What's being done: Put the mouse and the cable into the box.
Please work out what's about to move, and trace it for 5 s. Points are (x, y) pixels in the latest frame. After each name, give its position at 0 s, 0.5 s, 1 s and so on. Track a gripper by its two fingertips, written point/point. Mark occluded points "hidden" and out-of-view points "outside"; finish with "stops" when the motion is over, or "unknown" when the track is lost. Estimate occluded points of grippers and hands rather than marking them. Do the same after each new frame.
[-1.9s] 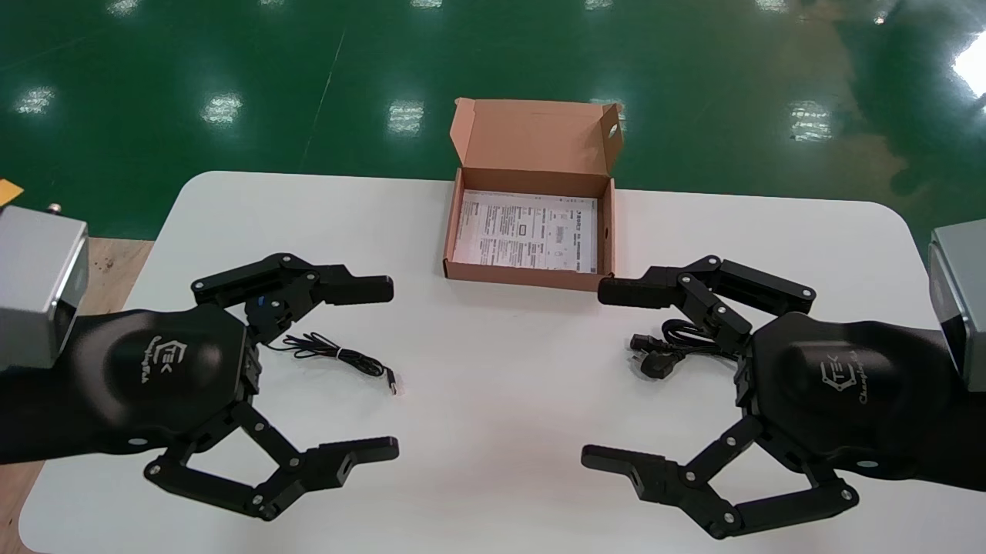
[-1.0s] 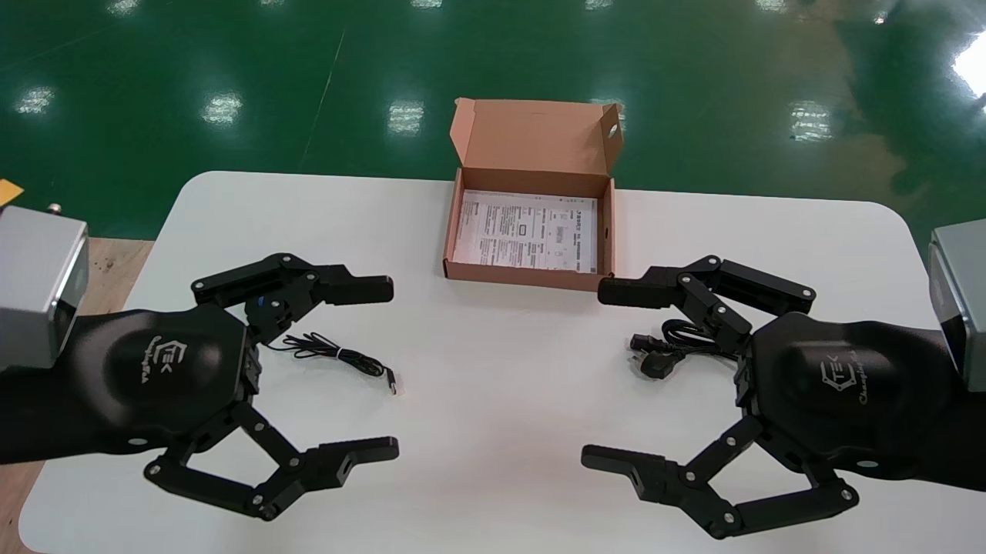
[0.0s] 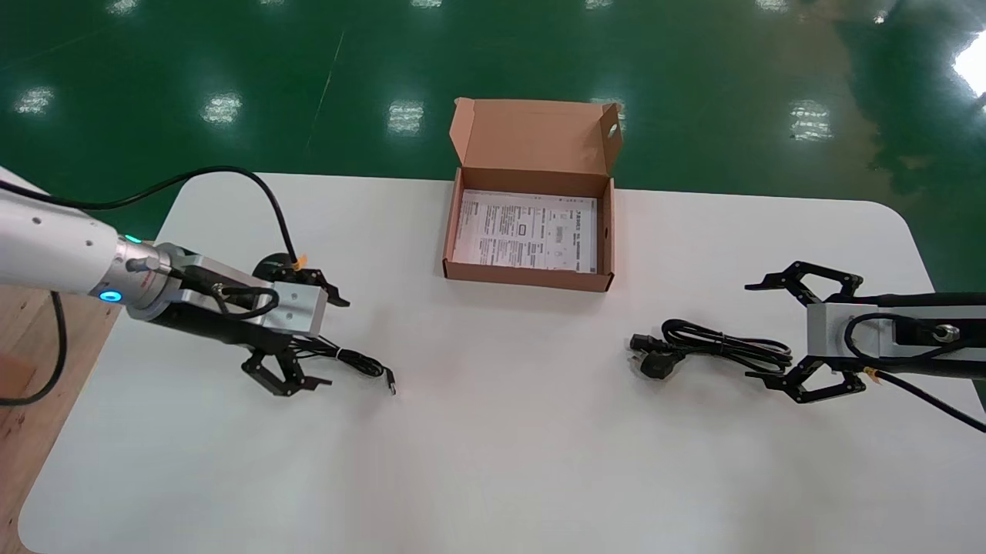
black wired mouse: (271, 285) (271, 285) (271, 285) (271, 285) (272, 284) (274, 279) (285, 239) (344, 31) (380, 40) (365, 2) (456, 105)
bundled black power cable: (707, 346) (707, 346) (707, 346) (707, 344) (707, 341) (709, 335) (680, 263) (561, 149) (522, 209) (538, 229) (539, 235)
robot's left gripper: (325, 379)/(343, 319) (315, 376)/(332, 319) (313, 380)/(330, 323) (316, 375)/(331, 326) (323, 365)/(332, 337) (335, 345)/(337, 335) (321, 216)/(322, 211) outside outside outside (491, 14)/(492, 6)
robot's right gripper: (751, 356)/(751, 290) (749, 361)/(746, 299) (752, 366)/(748, 305) (748, 360)/(745, 306) (742, 347)/(741, 317) (740, 335)/(740, 326) (725, 243)/(726, 238) (597, 157)/(598, 153) (553, 199)/(554, 196) (562, 218)/(563, 214) (630, 155)/(637, 139)

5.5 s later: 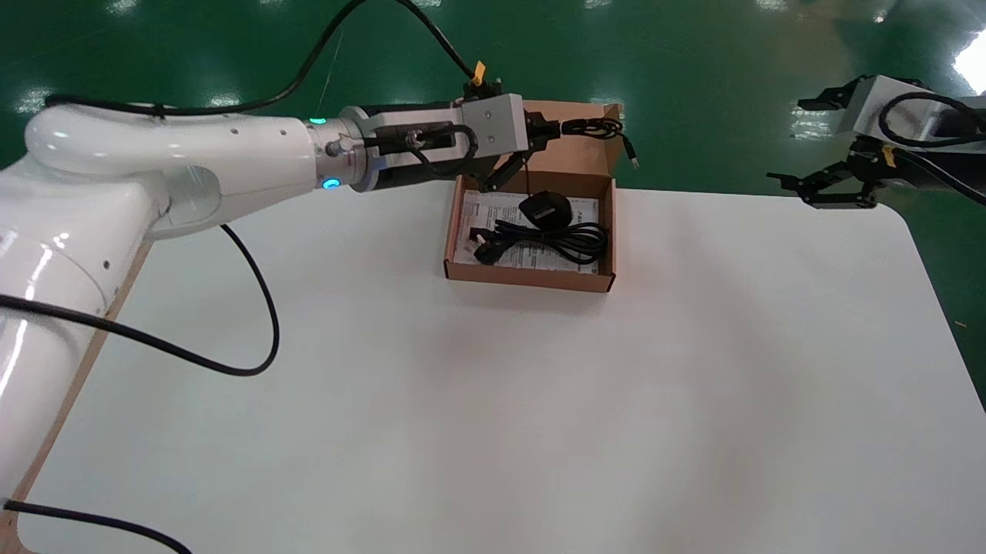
robot's left gripper: (538, 137)/(537, 131) (517, 169)/(514, 165) (518, 176)/(513, 169) (519, 181)/(501, 160) (501, 191)/(468, 152) (465, 224)/(431, 165) (419, 323)/(398, 230) (374, 469)/(376, 333) (376, 459)/(376, 326) (379, 450)/(378, 319) (380, 447)/(378, 317)
robot's right gripper: (784, 164)/(804, 119) (841, 227)/(868, 164) (846, 240)/(873, 174) (816, 228)/(847, 162) (752, 217)/(788, 151) (691, 238)/(724, 166) (633, 319)/(657, 227) (603, 449)/(610, 316) (605, 439)/(613, 310) (607, 431)/(616, 305) (607, 429)/(616, 303)

